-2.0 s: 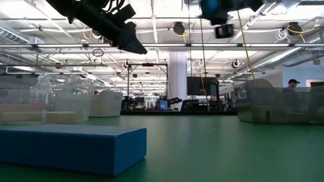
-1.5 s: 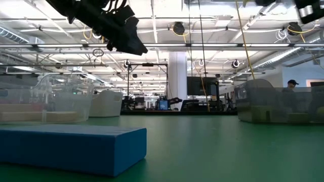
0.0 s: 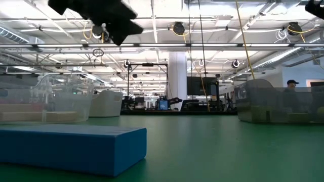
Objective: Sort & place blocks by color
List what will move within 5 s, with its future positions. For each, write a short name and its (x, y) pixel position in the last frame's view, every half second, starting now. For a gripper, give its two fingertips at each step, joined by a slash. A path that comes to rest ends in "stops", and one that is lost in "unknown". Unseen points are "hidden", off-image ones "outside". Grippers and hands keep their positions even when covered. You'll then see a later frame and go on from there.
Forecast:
flat blue rectangular block: (68, 149) (68, 149) (68, 149) (68, 149) (68, 149) (68, 149) (68, 149) (54, 150) (44, 149) (42, 146) (41, 144)
robot's left gripper: (144, 30)/(138, 16) (98, 28)/(74, 13) outside outside outside outside outside outside outside outside outside
robot's right gripper: outside outside outside/(206, 10) (161, 29)/(163, 54) (125, 6)/(131, 42) outside/(65, 11) outside/(106, 45) (104, 132)/(113, 123) (74, 98)/(97, 103) (64, 20)/(86, 55) (58, 31)/(80, 59)

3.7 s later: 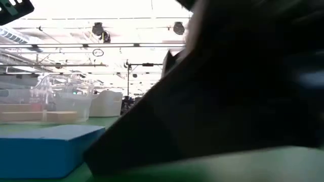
flat blue rectangular block: (45, 150) (43, 148) (42, 145) (40, 143) (40, 143) (40, 143) (40, 143) (40, 143) (40, 143) (30, 138) (16, 133)
robot's left gripper: outside outside outside outside outside outside (15, 84)/outside (86, 92)/(30, 101) (129, 63)/(60, 80) (62, 149)/outside (47, 82)/outside
robot's right gripper: (100, 134)/(115, 124) (73, 55)/(95, 73) (55, 8)/(81, 51) (55, 24)/(76, 58) outside/(142, 13) outside outside outside outside/(272, 2) outside/(271, 1) outside/(270, 1)

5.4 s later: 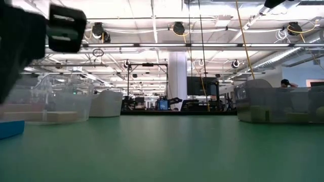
flat blue rectangular block: (8, 129) hidden (87, 44) hidden hidden hidden hidden hidden hidden hidden hidden
robot's left gripper: outside outside (104, 39)/(79, 33) outside outside outside outside outside outside outside outside
robot's right gripper: outside/(270, 1) outside/(263, 8) outside/(225, 14) outside outside outside/(166, 1) outside outside outside outside outside

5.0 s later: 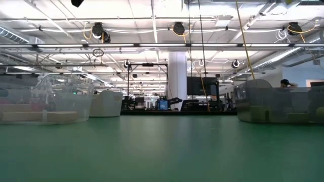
robot's left gripper: outside outside outside (95, 13)/(97, 5) (104, 24)/(106, 16) (105, 24)/(107, 16) (105, 24)/(107, 16) (107, 26)/(110, 19) (111, 38)/(115, 33) (93, 42)/(96, 38) (93, 54)/(96, 49)
robot's right gripper: outside outside outside/(313, 39) (283, 18)/(273, 34) (256, 28)/(251, 37) (236, 43)/(235, 48) (231, 50)/(231, 56) (232, 56)/(233, 62) stops

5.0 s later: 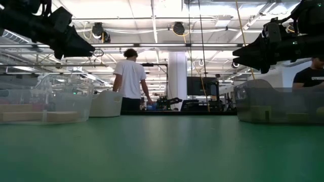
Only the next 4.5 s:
robot's left gripper: (93, 54)/(96, 49) (93, 65)/(95, 60) (92, 68)/(94, 63) stops

